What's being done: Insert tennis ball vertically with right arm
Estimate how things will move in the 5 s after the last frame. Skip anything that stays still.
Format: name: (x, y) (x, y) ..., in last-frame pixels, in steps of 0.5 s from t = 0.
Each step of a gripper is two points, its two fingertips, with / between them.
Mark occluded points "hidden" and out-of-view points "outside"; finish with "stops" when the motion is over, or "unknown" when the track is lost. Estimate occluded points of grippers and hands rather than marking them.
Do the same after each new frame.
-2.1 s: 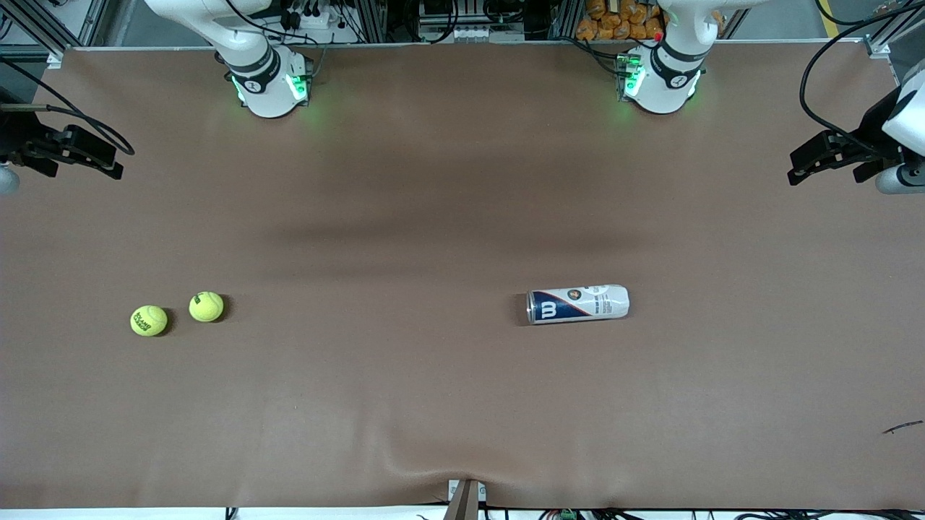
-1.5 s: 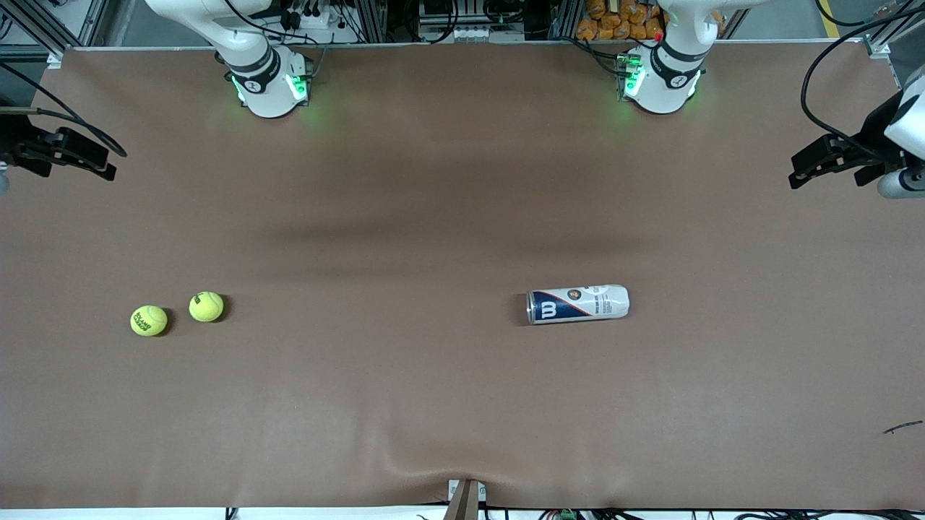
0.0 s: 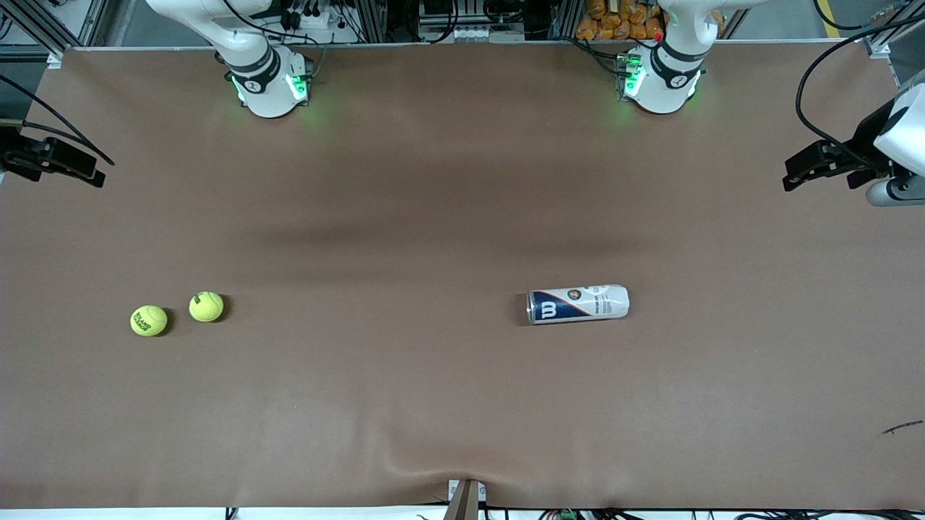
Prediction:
robot's left gripper: (786, 187)/(846, 183) (776, 191)/(835, 188) (737, 204)/(794, 207) (673, 235)/(727, 245) (608, 247)/(650, 270) (582, 259)/(606, 292) (580, 273)/(588, 311) (574, 278)/(579, 316) (575, 278)/(580, 316) (579, 282)/(585, 318) (586, 283)/(594, 320)
robot's right gripper: (43, 176)/(101, 181) (49, 185)/(105, 191) (119, 252)/(169, 255) (109, 265)/(158, 268) (122, 272)/(167, 275) (151, 287)/(192, 288) (179, 309)/(218, 309) (187, 309)/(226, 309) (189, 304)/(227, 303) (191, 304)/(228, 302) (195, 308)/(222, 307)

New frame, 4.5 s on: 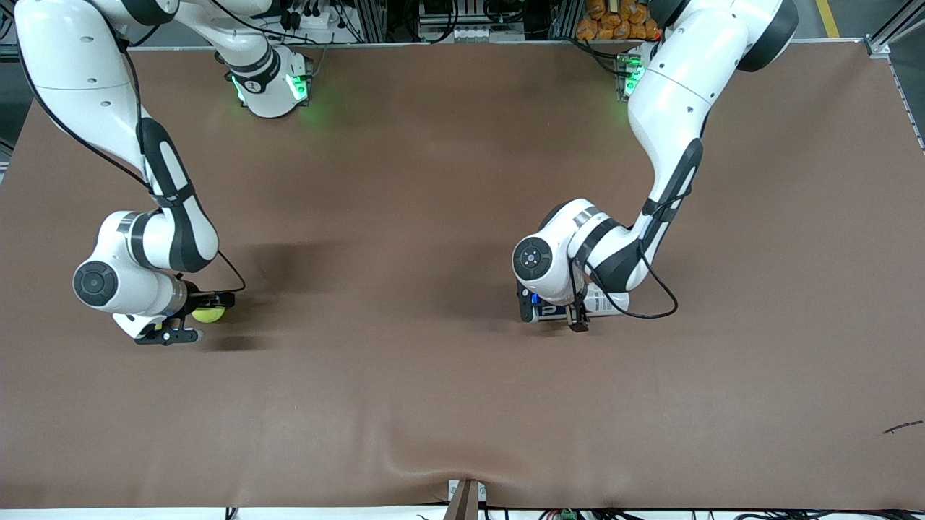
yellow tennis ball: (207, 306) (207, 309) (195, 321) (174, 318) (180, 303) (195, 287) (211, 277) (235, 275) (260, 284) (333, 304) (360, 302)
white and blue tennis ball can: (578, 303) (578, 303) (578, 303) (578, 303) (578, 303) (529, 307) (461, 322) (423, 320) (418, 312) stops
robot's left gripper: (579, 282)/(586, 319) (586, 283)/(594, 320) (585, 283)/(592, 319) (587, 284)/(593, 315) (589, 289)/(594, 314) (544, 295)/(548, 321) (464, 315)/(479, 340) (415, 321)/(433, 346) (406, 314)/(423, 336) stops
robot's right gripper: (191, 304)/(228, 302) (195, 308)/(221, 307) (184, 322)/(211, 320) (159, 320)/(188, 318) (168, 304)/(196, 302) (185, 287)/(211, 285) (201, 276)/(227, 275) (226, 273)/(251, 278) (251, 279)/(273, 290) (325, 296)/(345, 315) (393, 283)/(412, 304)

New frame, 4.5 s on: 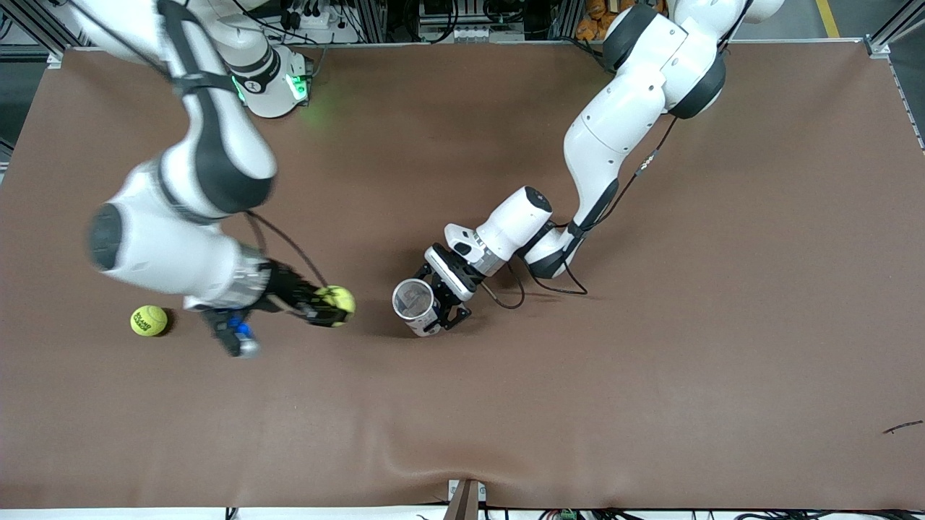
yellow tennis ball: (334, 305) (360, 302) (387, 300) (413, 298) (418, 303) (421, 309) stops
robot's right gripper: (328, 296)/(347, 315) (393, 283)/(412, 304) (397, 283)/(417, 303) (394, 278)/(422, 306) (354, 293)/(386, 320) (235, 300)/(278, 314) (149, 326)/(192, 326) (116, 332)/(157, 322) (127, 323)/(165, 312) (133, 323)/(164, 313) (128, 336)/(157, 326)

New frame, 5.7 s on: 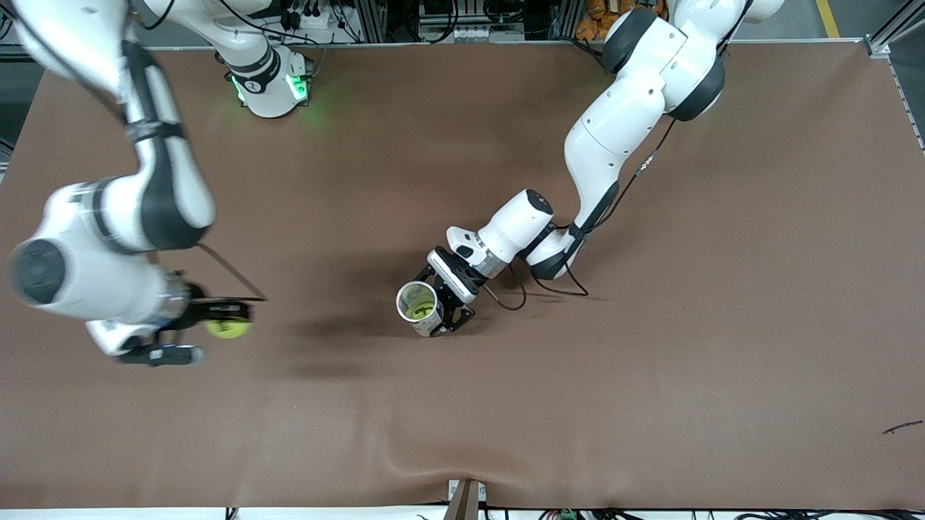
yellow tennis ball: (227, 319) (335, 298) (395, 296) (418, 302) stops
robot's left gripper: (409, 308)/(430, 334) (409, 308)/(430, 334) (410, 309)/(431, 334) (410, 309)/(431, 334) (410, 308)/(432, 335) (411, 303)/(436, 333) (424, 292)/(447, 321) (447, 282)/(471, 310) (484, 283)/(511, 310) (530, 332)/(564, 355) (604, 370)/(644, 386)
robot's right gripper: (214, 317)/(245, 317) (340, 285)/(367, 298) (395, 287)/(419, 303) (406, 287)/(433, 305) (381, 292)/(416, 313) (231, 303)/(274, 309) (84, 248)/(134, 244) (49, 202)/(104, 198) (35, 179)/(92, 178) (16, 175)/(75, 176) (22, 182)/(81, 182)

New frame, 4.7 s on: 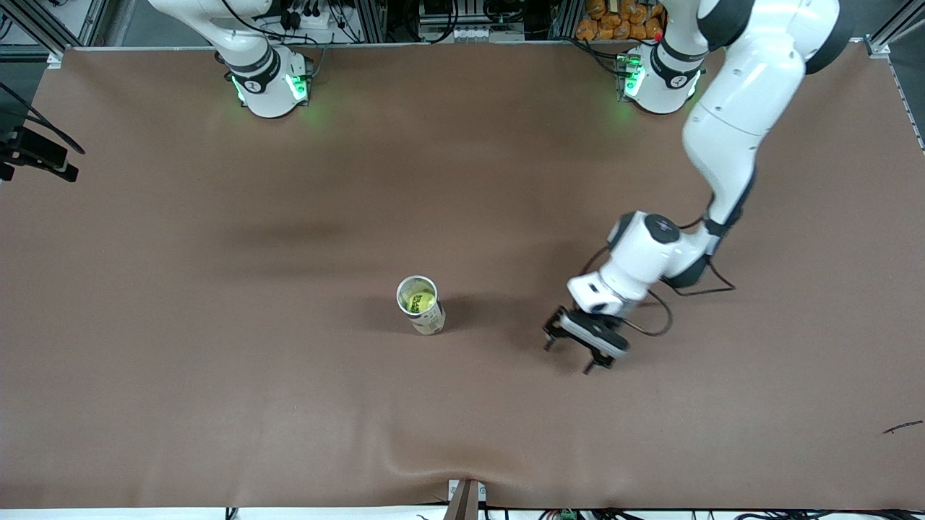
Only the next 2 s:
robot's left gripper: (551, 351)/(587, 372) (617, 365)/(657, 381) (662, 331)/(710, 343) (739, 256)/(797, 264) (791, 212)/(852, 215)

